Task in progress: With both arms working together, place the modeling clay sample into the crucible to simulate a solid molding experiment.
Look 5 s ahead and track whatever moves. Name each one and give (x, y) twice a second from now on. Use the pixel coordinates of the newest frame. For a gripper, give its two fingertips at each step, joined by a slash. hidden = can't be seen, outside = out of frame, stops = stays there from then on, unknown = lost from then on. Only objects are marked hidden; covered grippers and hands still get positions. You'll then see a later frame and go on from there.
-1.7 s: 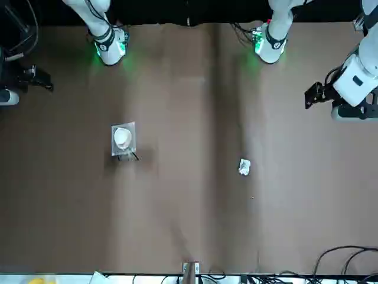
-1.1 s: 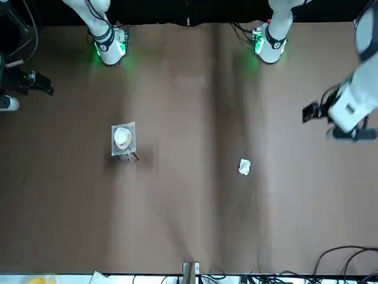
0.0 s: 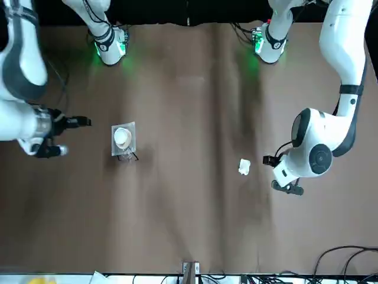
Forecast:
white modeling clay lump: (245, 167) (245, 167) hidden hidden hidden (242, 167) (242, 167) (242, 167) (242, 165) (234, 157) (222, 142)
small white crucible: (121, 136) (121, 136) (121, 136) (121, 136) (121, 136) (122, 135) (125, 133) (135, 130) (148, 128) (178, 137) (190, 134)
left gripper: (91, 121)/(91, 125) (108, 129)/(108, 134) (116, 132)/(116, 136) (120, 131)/(119, 136) (122, 131)/(120, 136) (120, 130)/(119, 135) (121, 128)/(119, 135) (131, 125)/(130, 132) (145, 122)/(142, 131) (175, 129)/(171, 141) (188, 127)/(185, 138)
right gripper: (263, 159)/(265, 164) (246, 159)/(248, 169) (239, 160)/(242, 171) (237, 161)/(242, 172) (235, 163)/(241, 172) (236, 163)/(239, 170) (236, 163)/(239, 170) (237, 162)/(240, 170) (237, 161)/(240, 169) (230, 152)/(233, 160) (218, 138)/(222, 145)

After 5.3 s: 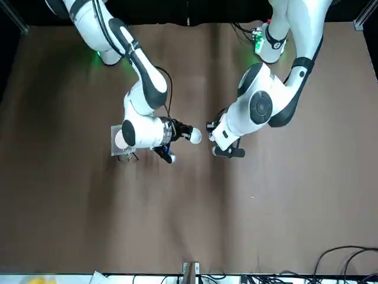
white modeling clay lump: (214, 135) (205, 132) hidden hidden (200, 135) (198, 137) (197, 138) (197, 138) (197, 138) (199, 143) (177, 150)
small white crucible: (195, 136) (200, 134) (202, 134) (202, 134) (200, 136) (198, 137) (197, 138) (197, 139) (197, 139) (198, 142) (175, 150)
left gripper: (193, 128)/(190, 140) (198, 126)/(195, 136) (200, 125)/(197, 136) (200, 126)/(197, 137) (198, 128)/(195, 139) (195, 130)/(192, 141) (194, 130)/(191, 142) (194, 131)/(190, 142) (194, 131)/(190, 142) (195, 134)/(191, 145) (172, 141)/(167, 155)
right gripper: (209, 130)/(213, 138) (201, 125)/(205, 134) (200, 128)/(205, 136) (199, 129)/(204, 138) (197, 129)/(202, 138) (193, 127)/(200, 139) (192, 126)/(200, 139) (189, 126)/(200, 140) (186, 124)/(200, 140) (190, 119)/(204, 135) (207, 113)/(218, 126)

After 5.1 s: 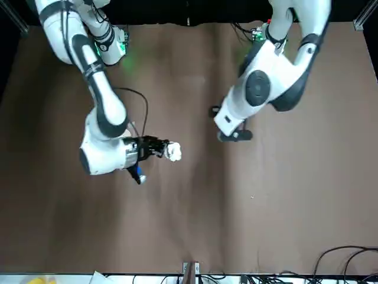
white modeling clay lump: (174, 151) (141, 145) (132, 141) (128, 137) (125, 133) stops
small white crucible: (172, 151) (139, 146) (130, 142) (126, 139) (123, 135) stops
left gripper: (169, 143)/(163, 156) (134, 139)/(129, 153) (125, 136)/(120, 149) (121, 133)/(118, 144) (118, 130)/(115, 140) (117, 129)/(115, 139) (116, 128)/(114, 137) (111, 128)/(108, 136) (88, 127)/(88, 132) (69, 117)/(69, 122) (67, 105)/(67, 110)
right gripper: (210, 112)/(220, 125) (252, 131)/(258, 137) (272, 131)/(277, 136) (286, 127)/(290, 132) (301, 122)/(304, 127) (301, 119)/(303, 124) (302, 119)/(304, 124) (301, 119)/(303, 123) (296, 117)/(298, 121) (290, 115)/(292, 119) (289, 113)/(291, 118)

